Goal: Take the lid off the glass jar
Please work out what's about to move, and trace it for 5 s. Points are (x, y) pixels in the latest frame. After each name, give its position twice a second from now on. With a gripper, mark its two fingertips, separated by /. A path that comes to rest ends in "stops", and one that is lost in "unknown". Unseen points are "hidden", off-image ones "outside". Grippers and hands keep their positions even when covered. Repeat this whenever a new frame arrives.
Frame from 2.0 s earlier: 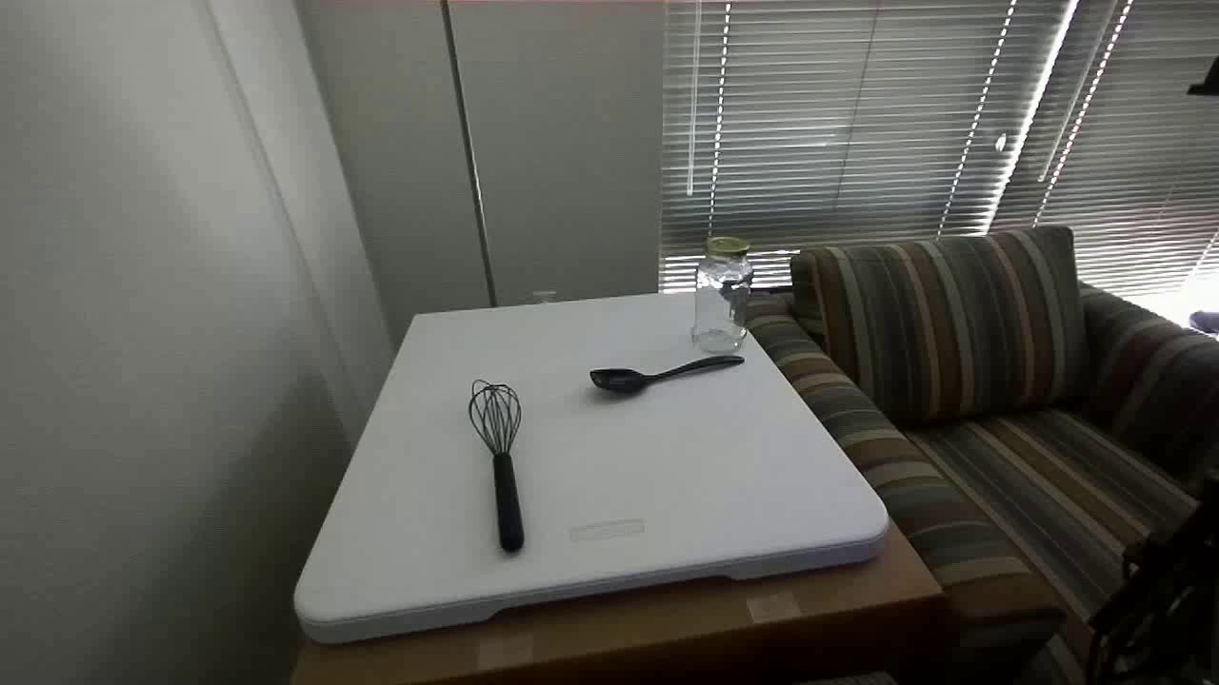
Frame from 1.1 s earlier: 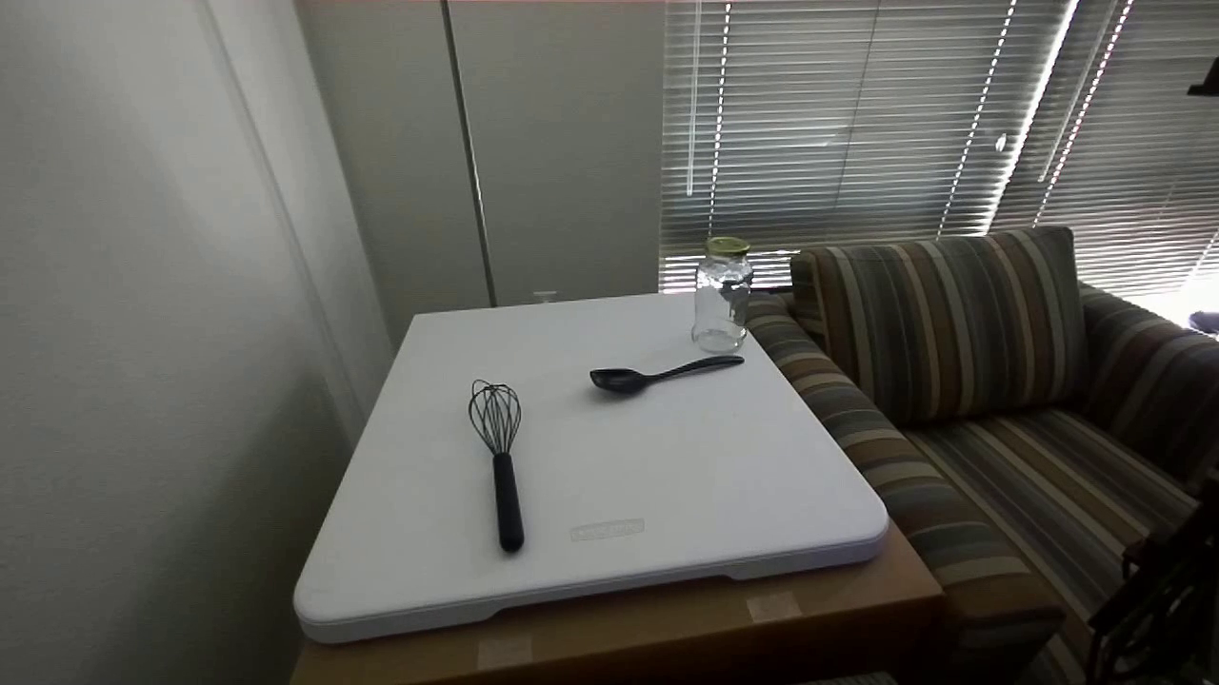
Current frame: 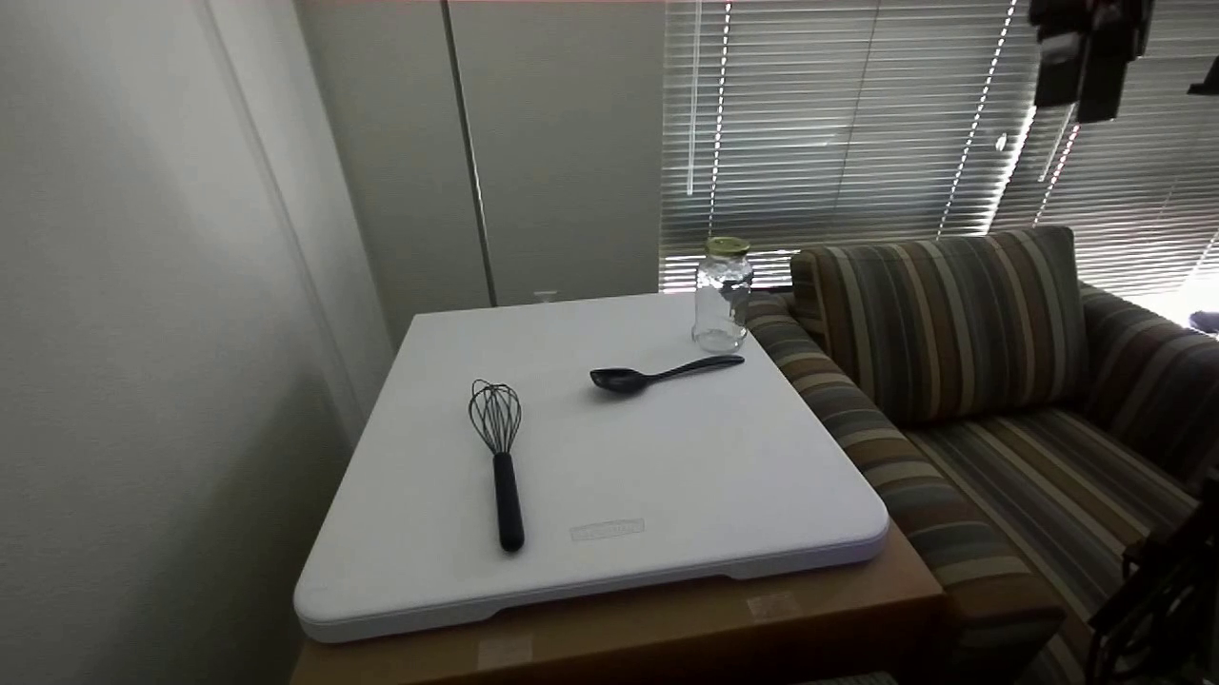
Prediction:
gripper: (1090, 117)/(1056, 103) (1070, 123)/(1032, 113) (982, 142)/(936, 140) (896, 155)/(850, 159) (885, 153)/(840, 157) (842, 189)/(802, 196) (807, 196)/(769, 204) (784, 211)/(748, 220) (758, 224)/(724, 233) (740, 223)/(708, 234) (745, 235)/(712, 246)

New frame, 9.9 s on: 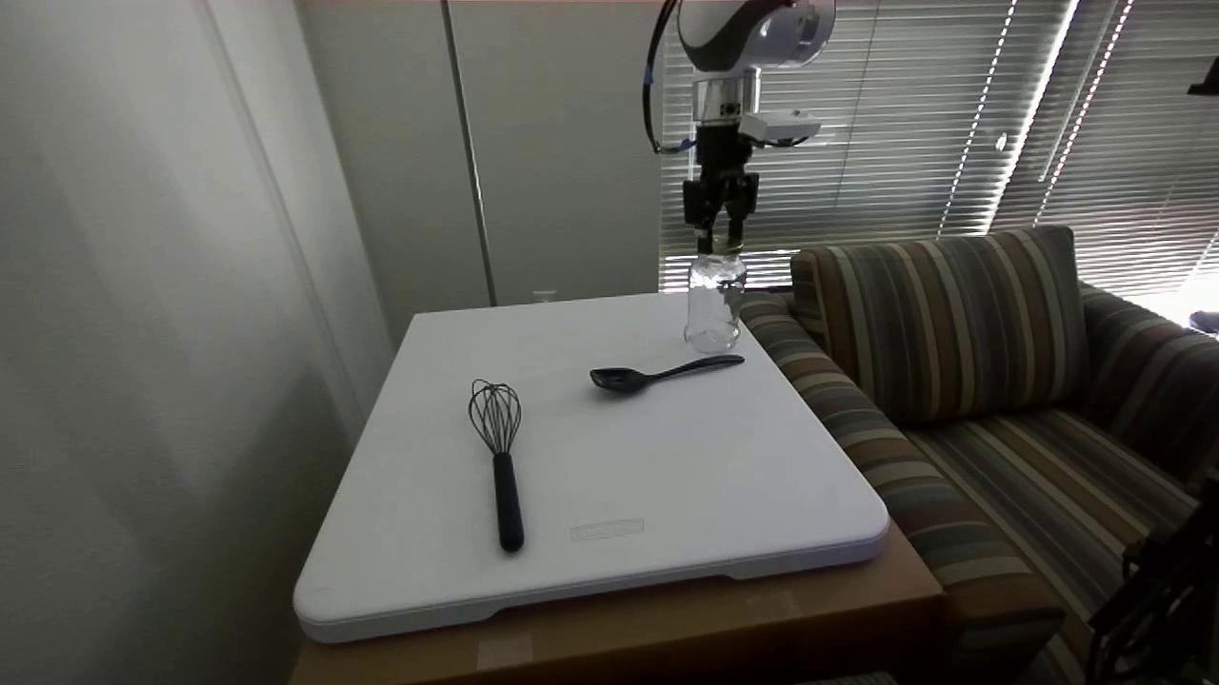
gold jar lid: (720, 242) (717, 250) (717, 251) (712, 249) (707, 247) (711, 254) (716, 253) (712, 247) (703, 228) (666, 220) (637, 275)
gripper: (734, 246)/(708, 255) (729, 252)/(705, 261) (729, 251)/(713, 262) (726, 250)/(714, 261) (711, 245)/(703, 258) (708, 254)/(714, 264) (714, 252)/(722, 263) (709, 246)/(717, 257) (701, 230)/(711, 240) (663, 217)/(671, 228) (633, 273)/(641, 285)

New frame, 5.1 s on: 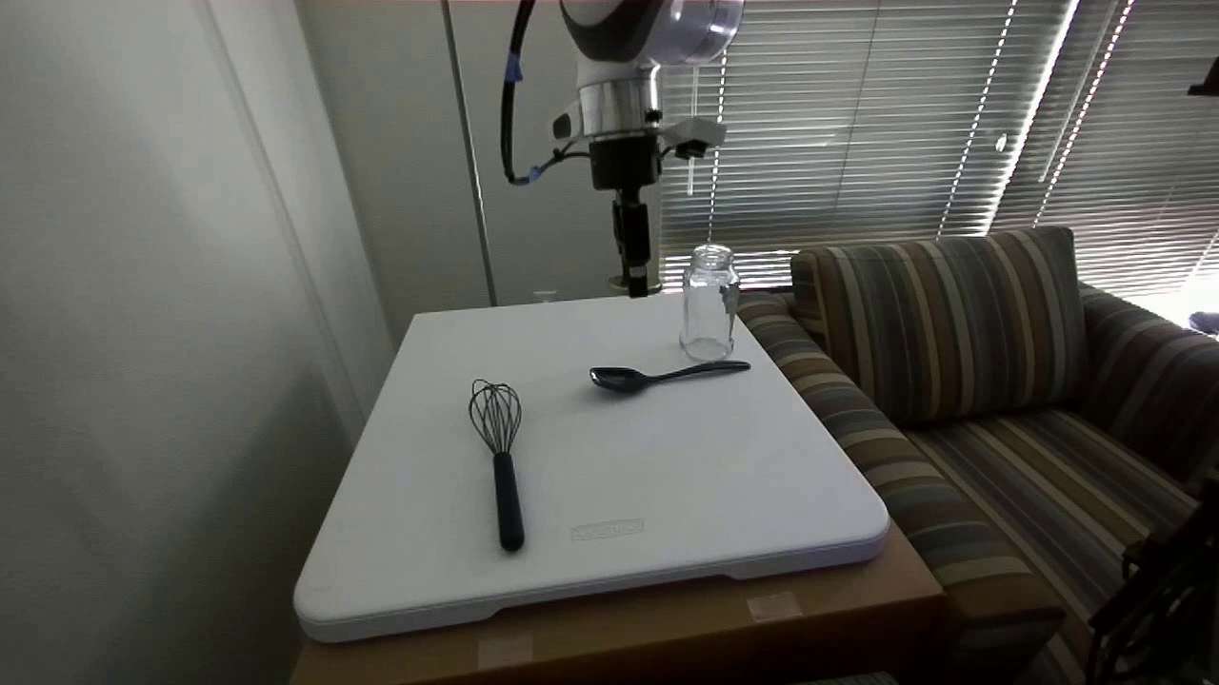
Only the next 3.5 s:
gold jar lid: (634, 284) (634, 374) (626, 431) (615, 447) (623, 447) stops
gripper: (633, 284)/(639, 296) (631, 373)/(638, 387) (627, 425)/(629, 447) (614, 436)/(614, 467) (621, 431)/(623, 468) (627, 428)/(628, 469) (636, 410)/(635, 457) (643, 348)/(638, 383)

